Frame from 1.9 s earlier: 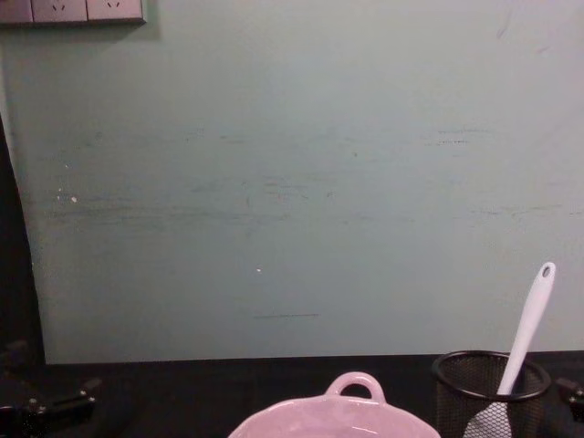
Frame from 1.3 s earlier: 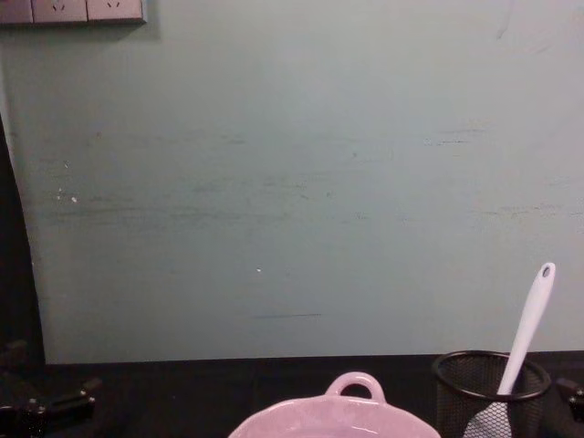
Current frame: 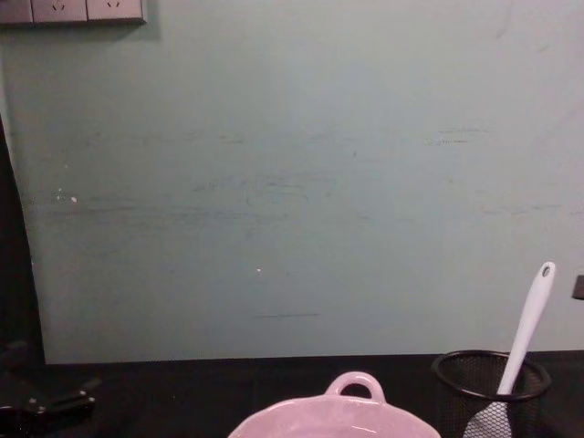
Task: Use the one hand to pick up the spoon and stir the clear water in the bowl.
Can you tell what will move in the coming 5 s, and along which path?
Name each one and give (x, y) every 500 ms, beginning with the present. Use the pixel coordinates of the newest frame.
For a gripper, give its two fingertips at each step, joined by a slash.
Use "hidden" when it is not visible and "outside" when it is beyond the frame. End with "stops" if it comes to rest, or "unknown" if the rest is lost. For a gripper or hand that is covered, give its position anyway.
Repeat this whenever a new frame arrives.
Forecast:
white silicone spatula spoon: (512, 369) (512, 369) (512, 369) (512, 369) (512, 368) (516, 362) (529, 282) (483, 197) (404, 256) (346, 348) (313, 389)
robot's right gripper: (579, 288)/outside (530, 297)/(574, 329) (502, 292)/(547, 321) (506, 294)/(544, 319) (518, 301)/(535, 312) (527, 305)/(533, 309) (542, 221)/(548, 223) (506, 90)/(512, 90) (382, 192)/(388, 190) (356, 296)/(361, 292) (293, 319)/(299, 315)

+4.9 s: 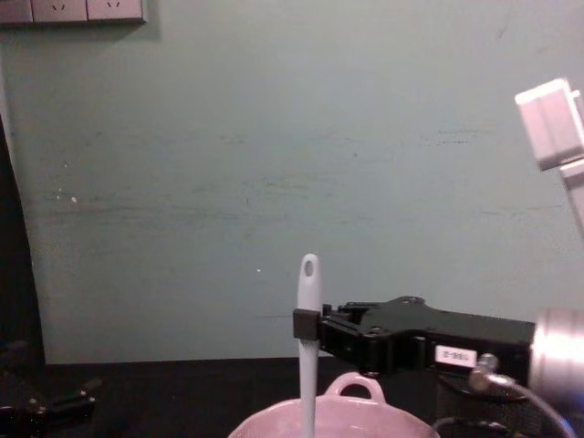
white silicone spatula spoon: (308, 395) (333, 367) (392, 364) (337, 408) (347, 405) (357, 403) (320, 412) (279, 367) (369, 342) (328, 377) (316, 386)
robot's right gripper: (300, 322)/(306, 317) (322, 297)/(329, 293) (380, 295)/(386, 290) (328, 327)/(335, 323) (292, 296)/(299, 292) (362, 288)/(369, 283) (310, 328)/(318, 323) (271, 300)/(280, 295) (352, 278)/(360, 273) (342, 308)/(350, 303) (268, 299)/(276, 295)

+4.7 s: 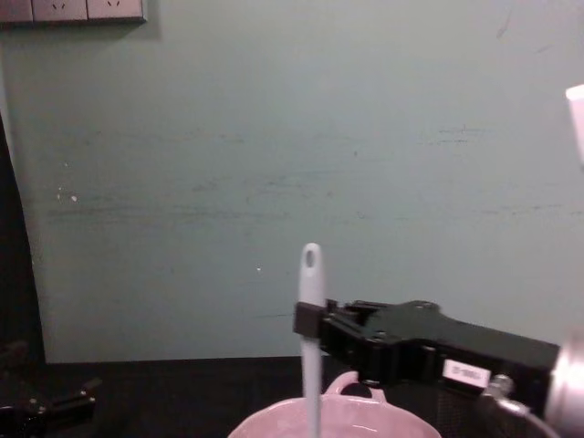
white silicone spatula spoon: (312, 391) (319, 383) (326, 376) (335, 369) (352, 367) (369, 365) (330, 369) (276, 376) (281, 383) (286, 390) (295, 369)
robot's right gripper: (304, 315)/(312, 311) (288, 280)/(296, 277) (360, 279)/(367, 275) (301, 300)/(309, 296) (288, 288)/(296, 284) (356, 290)/(364, 286) (302, 318)/(310, 313) (263, 308)/(272, 303) (331, 300)/(339, 295) (298, 323)/(306, 318) (274, 295)/(282, 292)

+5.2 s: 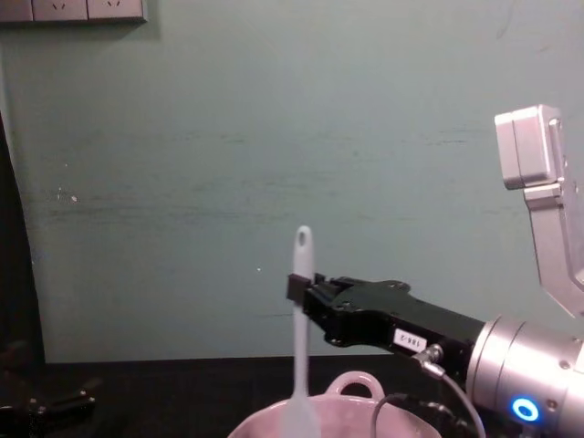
white silicone spatula spoon: (300, 353) (372, 345) (322, 363) (297, 375) (309, 378) (321, 382) (302, 359) (349, 338) (338, 371) (303, 389) (288, 373)
robot's right gripper: (295, 283)/(303, 280) (361, 281)/(368, 278) (319, 303)/(327, 299) (288, 284)/(296, 280) (355, 278)/(363, 274) (334, 301)/(342, 298) (284, 289)/(293, 286) (340, 271)/(348, 268) (359, 307)/(367, 303) (277, 327)/(286, 322) (294, 290)/(302, 286)

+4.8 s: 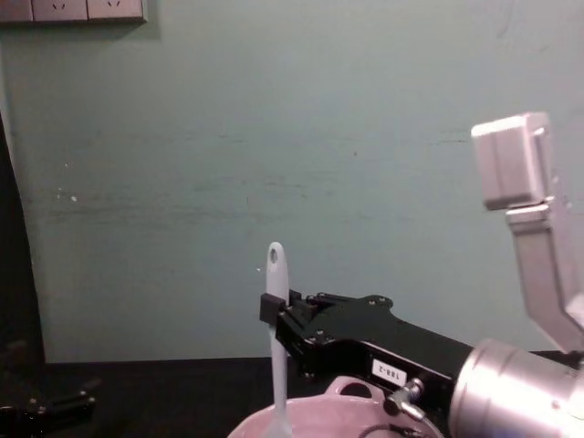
white silicone spatula spoon: (278, 373) (303, 374) (327, 374) (296, 361) (344, 351) (363, 364) (325, 375) (337, 343) (379, 315) (444, 228) (476, 256)
robot's right gripper: (269, 303)/(278, 298) (344, 285)/(353, 281) (349, 296)/(357, 293) (280, 293)/(289, 290) (341, 269)/(349, 266) (377, 297)/(385, 293) (296, 301)/(304, 297) (332, 282)/(340, 278) (376, 246)/(385, 244) (454, 151)/(461, 153) (519, 161)/(526, 164)

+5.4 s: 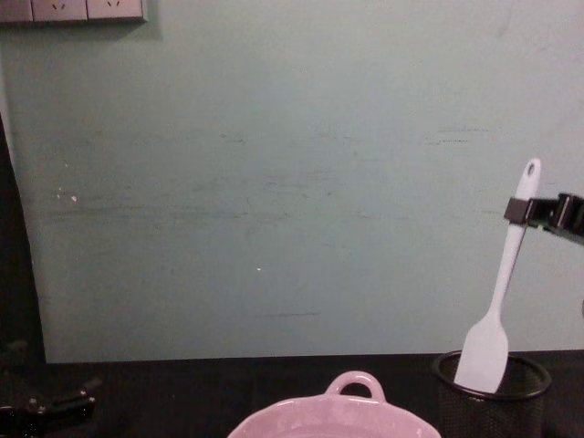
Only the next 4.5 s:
white silicone spatula spoon: (502, 278) (499, 302) (496, 325) (493, 349) (493, 356) (496, 360) stops
robot's right gripper: (512, 213)/(519, 216) (502, 254)/(509, 256) (497, 278)/(504, 281) (499, 285)/(506, 288) (486, 280)/(510, 290) (479, 280)/(528, 295) (504, 299)/(564, 288) outside outside outside

